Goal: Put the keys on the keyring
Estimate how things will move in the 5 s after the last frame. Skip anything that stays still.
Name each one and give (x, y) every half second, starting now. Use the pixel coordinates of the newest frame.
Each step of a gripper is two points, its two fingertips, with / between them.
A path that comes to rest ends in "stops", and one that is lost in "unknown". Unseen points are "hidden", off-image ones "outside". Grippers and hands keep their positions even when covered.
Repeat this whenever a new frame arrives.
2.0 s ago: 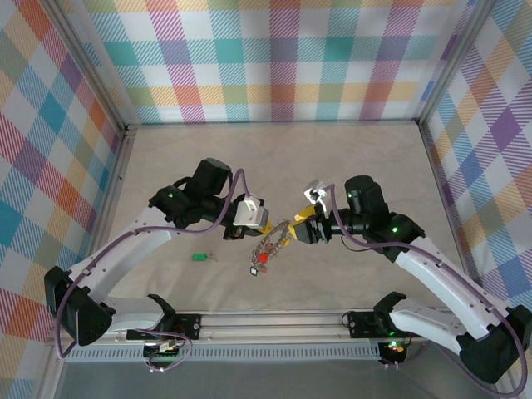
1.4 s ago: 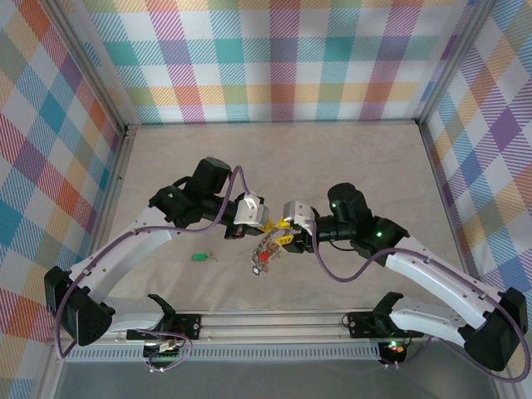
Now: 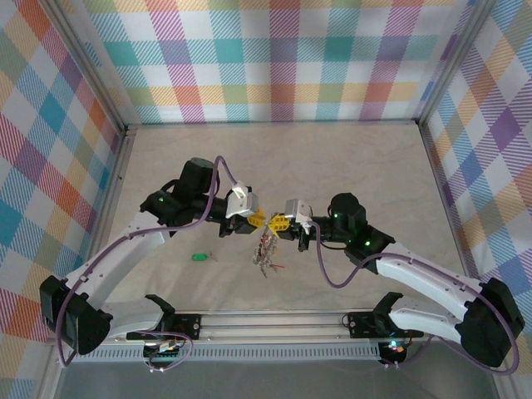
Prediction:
robot's left gripper: (263, 218)/(263, 224) (263, 220)/(263, 224) (262, 222)/(262, 222) (263, 225)/(263, 225) (264, 225)/(264, 225) (265, 223)/(265, 223) (251, 216)/(252, 231) (258, 213)/(259, 229) (258, 222)/(259, 238) (261, 224)/(261, 229) (263, 222)/(263, 223)

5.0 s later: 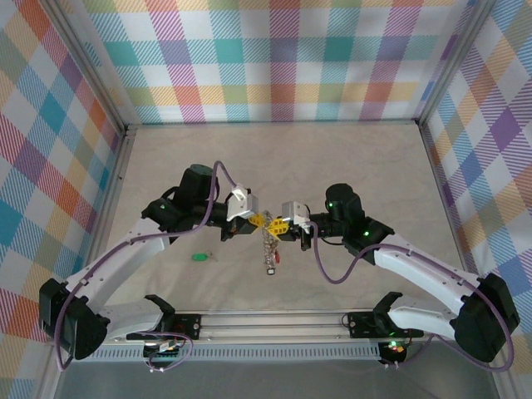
robot's left gripper: (263, 222)/(263, 223) (261, 207)/(264, 218) (251, 212)/(255, 227) (262, 212)/(264, 225) (266, 220)/(267, 225) (264, 225)/(264, 225) (263, 228)/(263, 228) (265, 226)/(265, 227) (266, 227)/(266, 227) (266, 218)/(266, 225) (266, 216)/(267, 225)
robot's right gripper: (269, 230)/(269, 230) (269, 227)/(269, 226) (272, 220)/(273, 219) (270, 224)/(270, 224) (268, 222)/(268, 221) (268, 224)/(268, 220) (272, 227)/(272, 222) (271, 228)/(271, 222) (269, 227)/(269, 226) (269, 226)/(269, 225) (272, 219)/(272, 219)

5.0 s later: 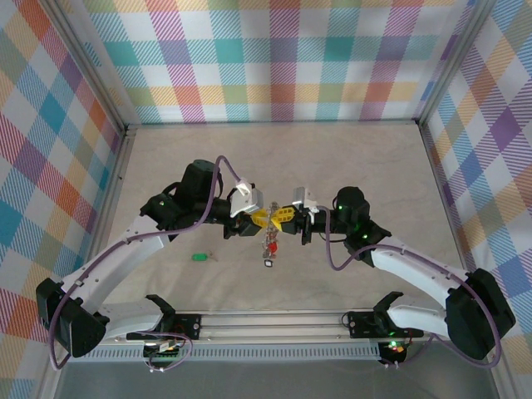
robot's left gripper: (266, 216)/(267, 225) (266, 212)/(267, 223) (269, 221)/(269, 222) (263, 218)/(263, 218) (262, 222)/(262, 222) (266, 223)/(266, 223) (257, 216)/(257, 225) (261, 212)/(261, 221) (263, 215)/(263, 218) (258, 218)/(258, 218) (258, 220)/(258, 220)
robot's right gripper: (272, 219)/(272, 219) (271, 221)/(271, 221) (271, 223)/(271, 223) (275, 227)/(275, 219) (272, 231)/(273, 221) (268, 226)/(268, 222) (266, 222)/(266, 221) (265, 221)/(265, 221) (265, 219)/(265, 218) (268, 224)/(268, 219) (265, 226)/(266, 218)

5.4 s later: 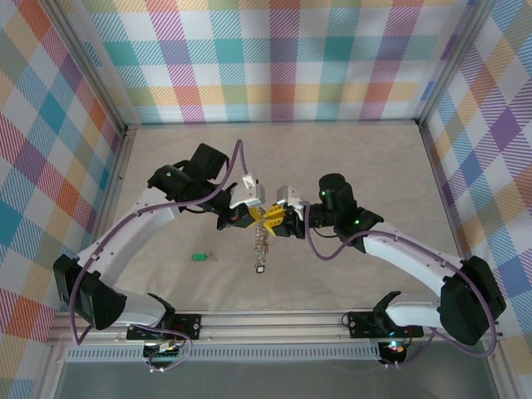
large metal keyring with tagged keys: (261, 234) (262, 235) (266, 237) (263, 235) (258, 233) (256, 232) (258, 234) (249, 238) (235, 206) (223, 189) (216, 184)
robot's left gripper: (259, 220)/(259, 221) (253, 210)/(254, 220) (244, 217)/(246, 231) (255, 218)/(255, 228) (255, 217)/(255, 224) (255, 220)/(255, 221) (253, 224)/(253, 224) (246, 224)/(246, 225) (232, 200)/(232, 200) (214, 172)/(214, 172) (205, 162)/(205, 162)
robot's right gripper: (264, 225)/(265, 218) (262, 223)/(262, 222) (267, 227)/(267, 227) (260, 224)/(260, 224) (258, 222)/(258, 222) (257, 221)/(257, 220) (257, 225)/(256, 217) (258, 225)/(258, 211) (258, 223)/(260, 208) (240, 267)/(240, 254) (212, 252)/(213, 241)

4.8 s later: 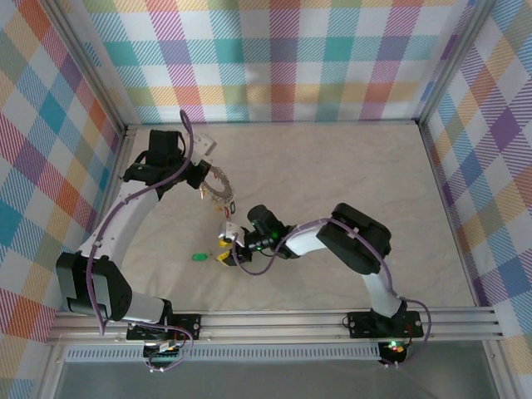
large metal keyring with tagged keys: (216, 185) (215, 183) (214, 183) (214, 183) (217, 186) (227, 197) (248, 216) (257, 221) (262, 222) stops
key with green tag: (204, 257) (204, 257) (204, 257) (204, 259) (209, 261) (232, 249) (269, 222) (266, 215) (264, 209) stops
robot's left gripper: (207, 164)/(207, 164) (204, 162)/(204, 162) (204, 163)/(205, 163) (205, 163)/(205, 163) (205, 165)/(205, 165) (217, 179)/(218, 179) (240, 198)/(240, 198) (251, 210)/(251, 210) (254, 208)/(254, 208) stops
robot's right gripper: (219, 257)/(219, 246) (210, 255)/(211, 244) (208, 257)/(208, 250) (208, 258)/(208, 254) (211, 262)/(211, 262) (238, 243)/(238, 242) (270, 220)/(271, 220) (268, 214)/(269, 214) (264, 209)/(264, 209) (263, 207)/(263, 207) (264, 204)/(264, 204)

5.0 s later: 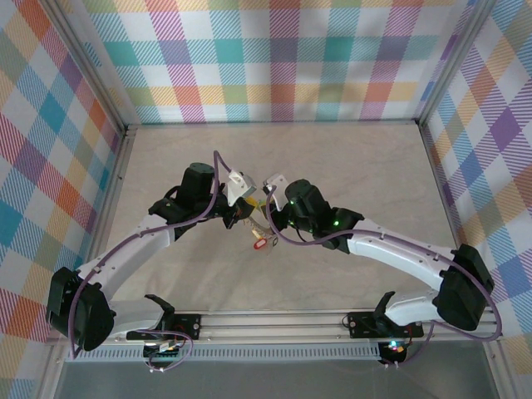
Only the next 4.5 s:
large metal keyring with tagged keys: (261, 219) (262, 224) (264, 227) (265, 230) stops
key with green tag: (262, 205) (263, 205) (264, 208) (265, 211) (265, 214) (264, 217) (268, 216) (265, 216) stops
robot's left gripper: (257, 205)/(257, 206) (259, 209)/(259, 209) (260, 210)/(260, 210) stops
robot's right gripper: (264, 204)/(264, 204) (263, 200)/(263, 200) (269, 199)/(269, 199) (278, 210)/(278, 210) (270, 207)/(270, 207) (268, 210)/(268, 210) (272, 213)/(272, 213) (269, 211)/(269, 211) stops

